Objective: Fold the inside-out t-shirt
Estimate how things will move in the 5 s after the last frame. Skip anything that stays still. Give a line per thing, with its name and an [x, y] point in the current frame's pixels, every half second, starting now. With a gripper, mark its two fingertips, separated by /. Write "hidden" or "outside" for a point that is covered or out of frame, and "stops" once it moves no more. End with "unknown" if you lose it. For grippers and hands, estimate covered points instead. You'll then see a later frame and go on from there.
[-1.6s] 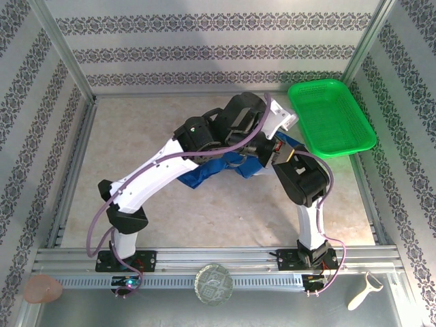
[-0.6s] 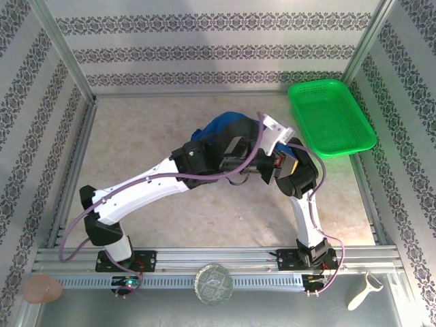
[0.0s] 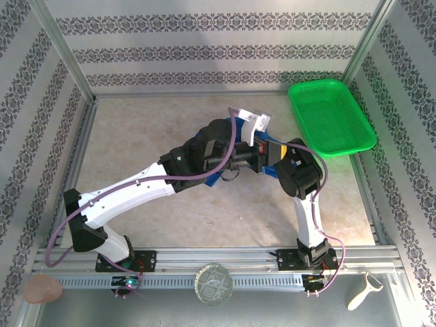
blue t-shirt: [234, 149] [234, 143] [234, 138] [234, 133] [233, 133] [225, 145] [219, 137] [224, 127] [227, 130] [231, 132] [231, 139]
robot's left gripper: [286, 149]/[286, 149] [284, 147]/[284, 147] [295, 153]/[295, 153] [305, 154]/[305, 154] [302, 147]/[302, 147] [186, 103]/[186, 103] [183, 124]/[188, 117] [195, 129]/[206, 121] [218, 133]/[218, 133] [199, 170]/[204, 166] [191, 118]/[205, 113]
robot's right gripper: [225, 144]/[225, 145] [221, 132]/[221, 132] [210, 117]/[210, 117] [209, 114]/[209, 114] [212, 121]/[212, 122] [208, 142]/[209, 142] [211, 117]/[212, 117] [219, 110]/[219, 110] [220, 113]/[220, 113] [224, 101]/[225, 101] [225, 130]/[225, 130]

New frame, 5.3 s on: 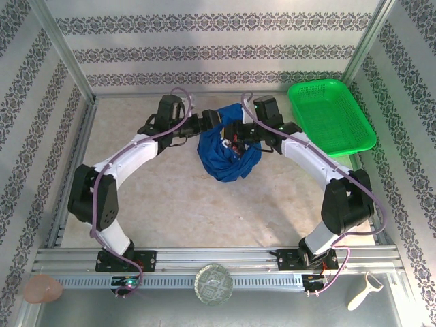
blue t-shirt: [230, 144] [228, 151] [228, 157] [230, 161] [231, 164] [231, 165] [230, 162] [228, 150] [240, 146] [236, 136] [223, 132]
robot's left gripper: [205, 125]/[219, 119] [222, 102]/[222, 102] [211, 120]/[211, 120] [190, 129]/[199, 124] [211, 126]/[224, 130] [233, 133]/[233, 133] [217, 136]/[217, 136] [178, 110]/[188, 105] [228, 138]/[240, 139] [213, 113]/[213, 113] [215, 82]/[215, 82]
robot's right gripper: [222, 134]/[222, 134] [220, 158]/[221, 158] [226, 153]/[226, 153] [227, 145]/[227, 145] [229, 149]/[229, 149] [229, 150]/[229, 150] [230, 136]/[230, 136] [240, 101]/[240, 101] [238, 88]/[238, 88] [255, 83]/[256, 83] [244, 108]/[257, 112]

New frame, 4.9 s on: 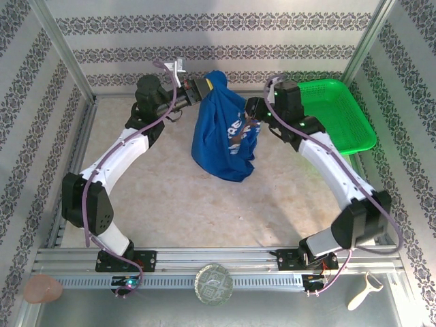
blue t-shirt: [223, 131] [220, 138] [221, 139] [229, 140] [230, 142] [230, 142] [231, 139] [227, 140] [224, 141] [225, 140] [227, 139]
robot's left gripper: [213, 82]/[213, 82] [217, 90]/[217, 90] [215, 95]/[215, 95] [188, 119]/[192, 114] [208, 118]/[216, 115] [208, 127]/[220, 125] [215, 106]/[215, 106] [201, 95]/[201, 95] [203, 96]/[203, 96] [202, 101]/[202, 101] [188, 116]/[192, 109]
robot's right gripper: [249, 104]/[254, 105] [242, 116]/[260, 115] [233, 106]/[234, 106] [244, 102]/[244, 102] [239, 105]/[239, 105] [236, 106]/[236, 107] [250, 111]/[251, 111] [240, 119]/[254, 120] [209, 115]/[225, 108] [223, 111]/[223, 111] [236, 89]/[236, 89]

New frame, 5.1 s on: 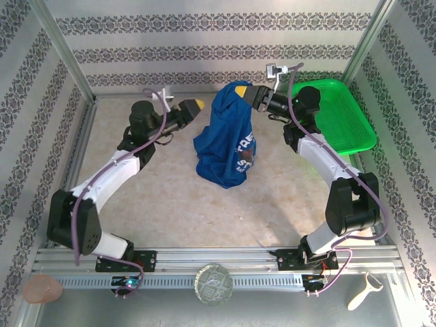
blue t-shirt: [228, 138] [228, 139] [229, 139] [223, 142] [221, 143] [221, 144] [222, 142] [227, 140] [227, 148] stops
robot's left gripper: [197, 109]/[202, 104] [210, 117]/[221, 114] [226, 107]/[226, 107] [213, 96]/[213, 96] [214, 99]/[214, 99] [214, 101]/[214, 101] [213, 106]/[213, 106] [198, 116]/[203, 112] [203, 113]/[215, 115] [208, 113]/[221, 116] [210, 111]/[222, 115]
robot's right gripper: [236, 89]/[236, 89] [236, 91]/[236, 91] [239, 96]/[239, 96] [250, 110]/[254, 117] [241, 105]/[254, 105] [227, 108]/[239, 108] [237, 88]/[237, 88] [245, 80]/[245, 80] [239, 93]/[239, 93] [234, 96]/[234, 96] [233, 97]/[233, 97]

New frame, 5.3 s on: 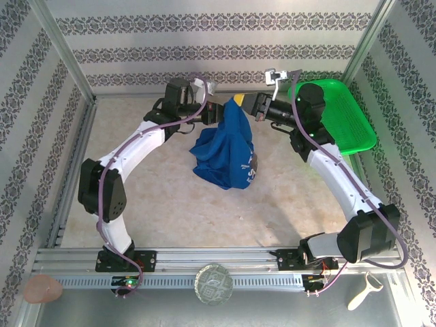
blue t-shirt: [227, 149] [223, 146] [223, 148] [227, 143] [230, 139] [233, 146] [230, 150] [230, 151] [227, 151] [225, 152] [225, 155]
robot's left gripper: [227, 111]/[228, 111] [213, 102]/[213, 102] [211, 105]/[211, 105] [211, 105]/[211, 105] [204, 117]/[208, 115] [203, 95]/[210, 95] [214, 125]/[221, 117] [216, 111]/[222, 104] [233, 124]/[235, 121] [220, 104]/[220, 104] [217, 105]/[217, 105]
robot's right gripper: [236, 97]/[236, 97] [246, 107]/[250, 109] [240, 118]/[252, 120] [227, 112]/[233, 113] [244, 75]/[244, 75] [242, 98]/[242, 98] [234, 109]/[234, 109] [233, 111]/[233, 111] [233, 111]/[233, 111] [244, 137]/[247, 137] [244, 127]/[254, 128]

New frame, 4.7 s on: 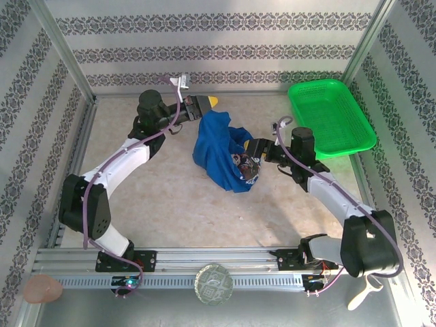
blue t-shirt: [225, 153] [225, 156] [227, 145] [234, 119] [238, 119] [208, 114] [217, 130] [223, 139] [228, 147] [228, 150] [223, 151]
robot's left gripper: [216, 100]/[216, 100] [217, 105]/[217, 105] [214, 101]/[214, 101] [191, 93]/[197, 91] [226, 142]/[241, 148] [171, 95]/[171, 95] [185, 87]/[187, 87] [179, 128]/[191, 123] [189, 151]/[204, 148] [198, 149]/[198, 149] [181, 129]/[181, 129]
robot's right gripper: [245, 144]/[254, 146] [232, 128]/[241, 127] [219, 114]/[219, 114] [247, 30]/[247, 30] [241, 13]/[241, 13] [283, 53]/[283, 53] [281, 91]/[281, 91] [256, 125]/[272, 129] [219, 157]/[231, 156] [234, 148]/[234, 148] [273, 138]/[274, 138]

